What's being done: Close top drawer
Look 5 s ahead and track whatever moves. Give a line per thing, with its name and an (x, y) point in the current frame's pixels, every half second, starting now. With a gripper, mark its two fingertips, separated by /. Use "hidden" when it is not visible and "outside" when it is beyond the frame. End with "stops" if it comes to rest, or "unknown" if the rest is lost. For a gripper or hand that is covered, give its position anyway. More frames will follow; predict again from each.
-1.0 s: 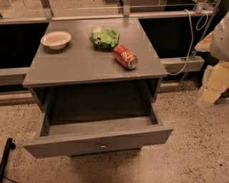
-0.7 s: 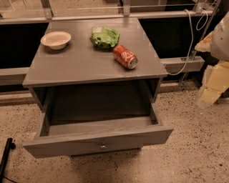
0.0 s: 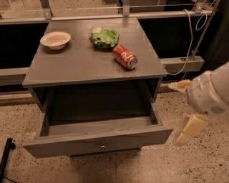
gray wooden drawer with knob: (99, 119) (99, 119) (99, 119) (99, 119) (99, 119) (99, 119) (99, 119) (99, 117) (99, 115) (99, 112) (99, 108)
robot gripper with yellow fingers: (169, 86)/(176, 144) (165, 91)/(174, 149) (157, 110)/(164, 151) (146, 134)/(151, 155) (138, 154)/(140, 158) (133, 149)/(134, 153) (129, 143)/(130, 146) (128, 142)/(129, 145) (126, 141)/(127, 144) (125, 136)/(126, 138) (124, 130)/(125, 133)

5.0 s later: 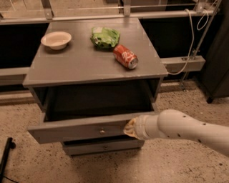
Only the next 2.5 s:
gray wooden drawer with knob: (99, 108) (99, 103) (99, 102) (99, 99) (98, 94) (98, 93)
robot gripper with yellow fingers: (124, 130)/(125, 133) (124, 126)/(124, 128) (123, 122)/(123, 125) (124, 116)/(125, 119) (124, 109)/(125, 112) (123, 107)/(124, 110)

